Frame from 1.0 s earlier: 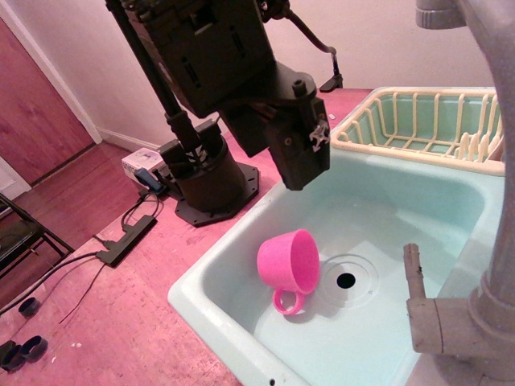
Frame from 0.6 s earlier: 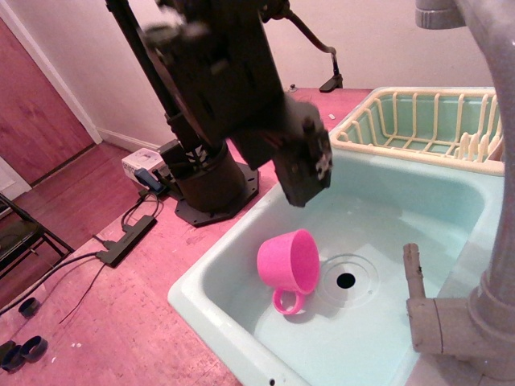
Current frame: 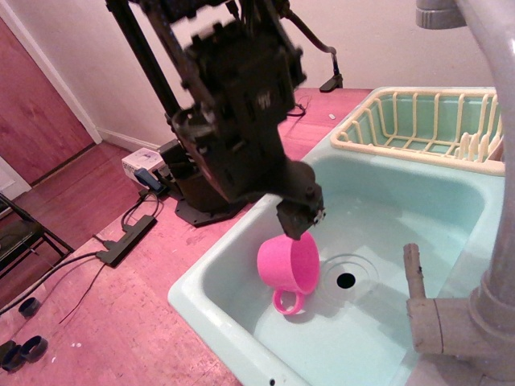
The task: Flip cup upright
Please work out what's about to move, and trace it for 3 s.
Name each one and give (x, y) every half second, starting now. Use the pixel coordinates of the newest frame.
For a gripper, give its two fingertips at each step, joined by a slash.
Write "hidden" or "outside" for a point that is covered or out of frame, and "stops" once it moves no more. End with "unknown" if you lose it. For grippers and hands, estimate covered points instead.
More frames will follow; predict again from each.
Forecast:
pink plastic cup: (289, 267) (289, 267) (288, 268) (280, 270) (278, 264) stops
black robot gripper: (291, 237)/(298, 239) (294, 257)/(301, 259) (305, 284)/(311, 286) (268, 264)/(275, 267) (243, 250)/(249, 253) (255, 251)/(262, 255) (268, 253)/(274, 256)

